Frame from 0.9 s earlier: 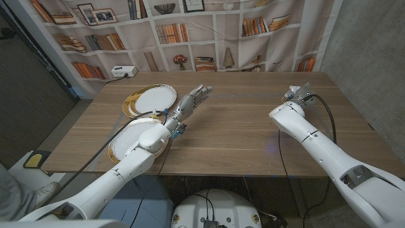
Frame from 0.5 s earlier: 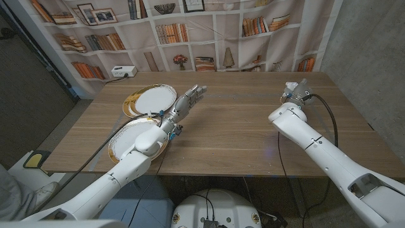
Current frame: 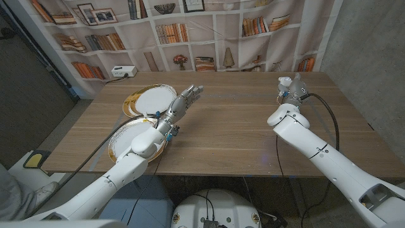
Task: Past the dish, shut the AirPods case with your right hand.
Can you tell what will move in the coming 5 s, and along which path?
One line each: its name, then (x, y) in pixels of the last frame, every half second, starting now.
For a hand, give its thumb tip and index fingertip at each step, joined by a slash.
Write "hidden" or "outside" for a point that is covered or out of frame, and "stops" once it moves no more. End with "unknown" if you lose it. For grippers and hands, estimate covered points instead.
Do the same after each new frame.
white AirPods case: (285, 81) (275, 79) (266, 79) (260, 81) (252, 82) (243, 83) (235, 84) (229, 86) (222, 87) (215, 89) (209, 91)
right robot hand: (280, 85)/(297, 73) (270, 83)/(288, 70) (261, 83)/(277, 70) (255, 85)/(270, 72) (248, 86)/(262, 73) (239, 88)/(252, 72) (231, 90)/(243, 74) (225, 92)/(236, 74) (218, 93)/(229, 75) (211, 95)/(221, 75) (209, 99)/(214, 76)

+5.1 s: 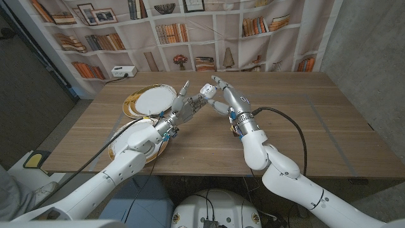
white AirPods case: (208, 91) (206, 92) (207, 93) (210, 94) (213, 95) (214, 96) (215, 98) (214, 99) (215, 97) (216, 96) (216, 93)
left robot hand: (189, 80)/(205, 92) (187, 80)/(203, 94) (186, 80)/(203, 94) (185, 81)/(204, 92) (183, 82)/(204, 91) (183, 82)/(204, 92) (182, 82)/(203, 92) (183, 83)/(204, 92) (180, 83)/(205, 91) (174, 81)/(200, 88) (167, 79)/(194, 84)
right robot hand: (208, 100)/(213, 77) (206, 101)/(210, 79) (206, 102)/(210, 80) (208, 102)/(214, 81) (210, 103)/(216, 83) (211, 104)/(216, 85) (211, 106)/(216, 87) (209, 106)/(214, 86) (210, 104)/(215, 85) (212, 102)/(216, 83) (213, 100)/(218, 80)

